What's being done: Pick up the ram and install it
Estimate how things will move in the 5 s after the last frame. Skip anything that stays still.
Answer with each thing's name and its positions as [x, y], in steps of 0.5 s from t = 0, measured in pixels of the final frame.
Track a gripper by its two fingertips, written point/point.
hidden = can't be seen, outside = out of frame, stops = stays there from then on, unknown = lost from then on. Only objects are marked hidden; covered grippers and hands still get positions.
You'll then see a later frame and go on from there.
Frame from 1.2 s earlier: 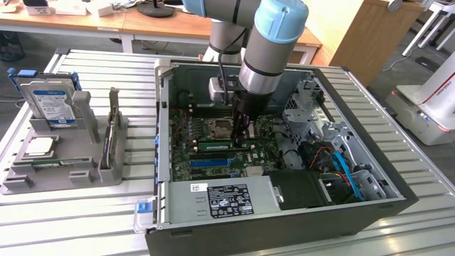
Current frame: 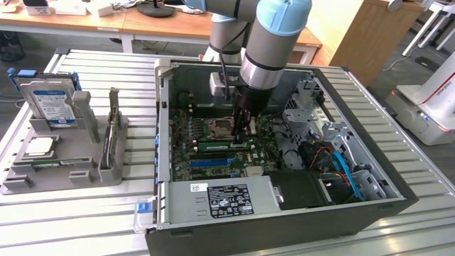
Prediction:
black robot gripper: [238, 144]/[236, 136] [239, 142]/[236, 134] [239, 140]/[237, 133] [239, 139]/[237, 131] [240, 138]/[237, 130] [239, 137]/[238, 130] stops

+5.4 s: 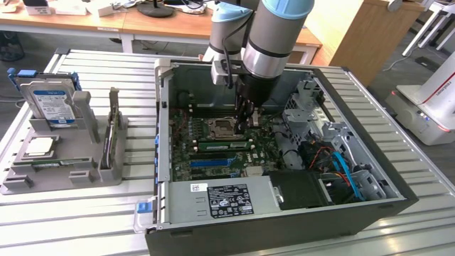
black robot gripper: [239, 134]/[238, 132] [240, 134]/[239, 132] [241, 134]/[240, 132] [243, 134]/[243, 132] [245, 134]/[245, 132] [247, 134]/[246, 132] [249, 134]/[248, 132] [250, 134]/[249, 132] stops

